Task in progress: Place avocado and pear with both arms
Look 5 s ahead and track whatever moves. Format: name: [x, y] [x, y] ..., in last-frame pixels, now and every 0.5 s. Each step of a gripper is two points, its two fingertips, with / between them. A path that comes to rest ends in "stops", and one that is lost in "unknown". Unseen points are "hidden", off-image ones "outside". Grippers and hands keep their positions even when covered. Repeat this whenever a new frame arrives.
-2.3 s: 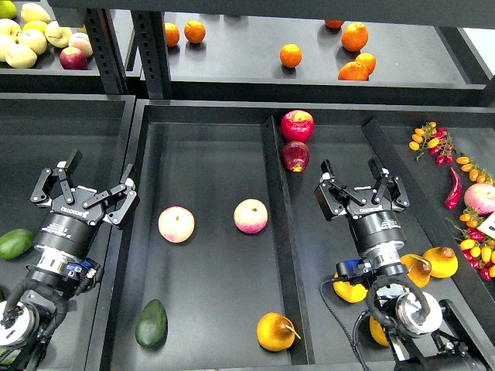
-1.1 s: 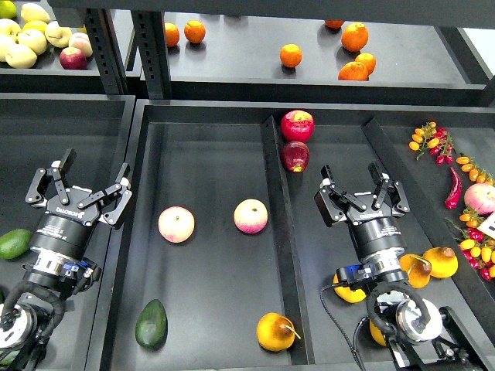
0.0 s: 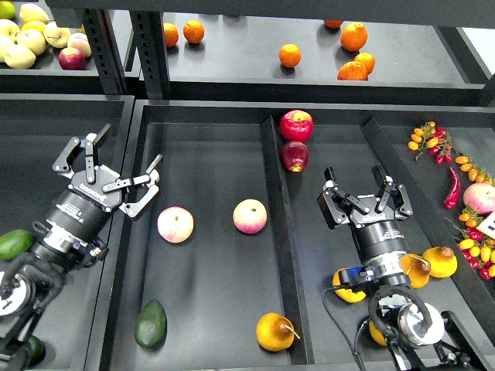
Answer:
robot's left gripper: [112, 130]/[161, 156] [143, 147]/[164, 197] [189, 198]/[175, 244] [187, 279]/[146, 300] [173, 323]/[127, 324] [184, 335]/[140, 331] [178, 334]/[135, 328] [168, 342]/[125, 335] [157, 340]/[115, 334] [150, 337]/[123, 334] [157, 329]/[140, 328]
robot's right gripper: [370, 176]/[328, 178] [372, 175]/[330, 177] [370, 176]/[328, 178] [401, 172]/[357, 171] stops

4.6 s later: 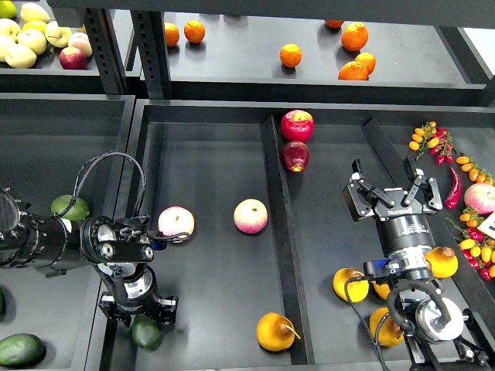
dark green avocado: [146, 328] [151, 329] [173, 267] [110, 244] [62, 256] [58, 263] [66, 267] [56, 268] [46, 269] stops
robot's left gripper: [150, 339]/[129, 338] [167, 314]/[150, 314] [176, 260]/[159, 261] [105, 245]/[88, 250] [59, 258]/[40, 264] [60, 271]/[35, 278] [75, 266]/[35, 277] [105, 199]/[69, 223] [116, 138]/[118, 182] [78, 131]/[115, 166] [56, 141]/[106, 161]
robot's right gripper: [402, 169]/[357, 170] [403, 169]/[358, 170] [403, 168]/[358, 170] [404, 167]/[358, 169] [404, 167]/[358, 168] [404, 167]/[358, 168] [404, 167]/[359, 168] [400, 169]/[355, 170] [346, 185]/[304, 194] [317, 195]/[293, 235] [307, 243]/[309, 290]

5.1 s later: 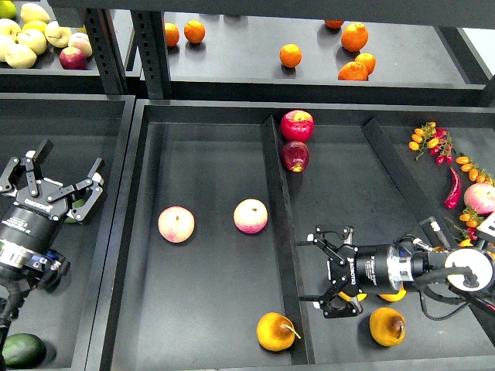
yellow-orange pear: [276, 332] [276, 332] [276, 332] [276, 332] [276, 332] [275, 332] [271, 336] [268, 307] [320, 278] [342, 305] [340, 311]
robot's left gripper: [58, 144]/[108, 163] [59, 164]/[109, 183] [59, 160]/[110, 181] [60, 160]/[110, 181] [61, 161]/[111, 181] [61, 161]/[111, 182] [61, 161]/[111, 182] [61, 161]/[111, 182] [66, 163]/[115, 184] [68, 164]/[117, 185] [68, 166]/[117, 187]
robot's right gripper: [310, 249]/[313, 296] [300, 285]/[310, 330] [288, 291]/[297, 336] [289, 296]/[296, 336] [290, 306]/[295, 340] [288, 314]/[290, 335] [281, 325]/[283, 338] [280, 295]/[281, 309] [333, 266]/[332, 280] [356, 294]/[356, 310] [353, 297]/[354, 319]

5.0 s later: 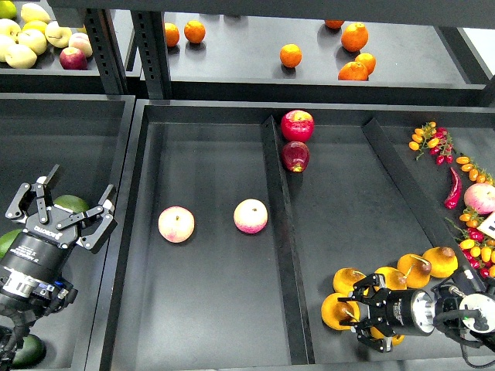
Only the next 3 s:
robot's left gripper: [68, 166]/[117, 187] [67, 168]/[116, 189] [68, 170]/[117, 191] [68, 181]/[115, 201] [77, 186]/[123, 206] [73, 181]/[120, 202] [98, 142]/[144, 168]
robot's right gripper: [354, 297]/[354, 319] [355, 283]/[355, 321] [321, 165]/[297, 197] [337, 162]/[302, 182] [347, 156]/[310, 175] [329, 154]/[291, 175] [372, 123]/[328, 137]

